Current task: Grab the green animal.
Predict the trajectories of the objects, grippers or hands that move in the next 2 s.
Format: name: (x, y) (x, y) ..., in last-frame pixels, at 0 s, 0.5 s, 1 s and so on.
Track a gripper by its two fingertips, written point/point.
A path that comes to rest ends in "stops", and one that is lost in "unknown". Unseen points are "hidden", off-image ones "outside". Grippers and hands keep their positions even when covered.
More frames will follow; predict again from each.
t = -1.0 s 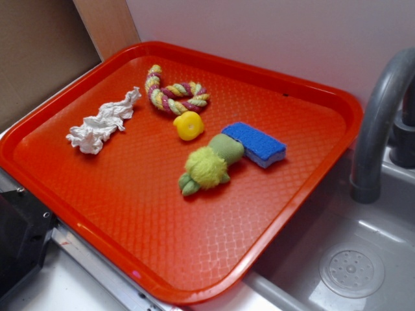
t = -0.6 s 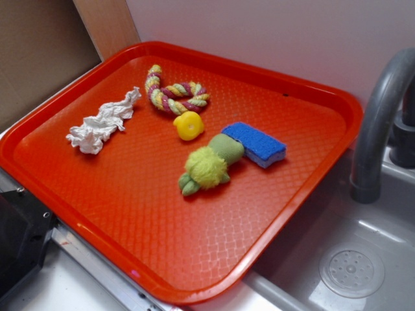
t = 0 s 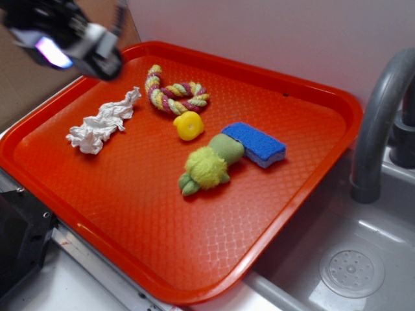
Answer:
green plush animal: (211, 164) (211, 164) (214, 166) (175, 130) (137, 94)
robot's right gripper: (68, 58)/(108, 64) (169, 108)/(211, 124) (211, 152)/(251, 178) (223, 165)/(253, 186) (179, 120)/(203, 132)

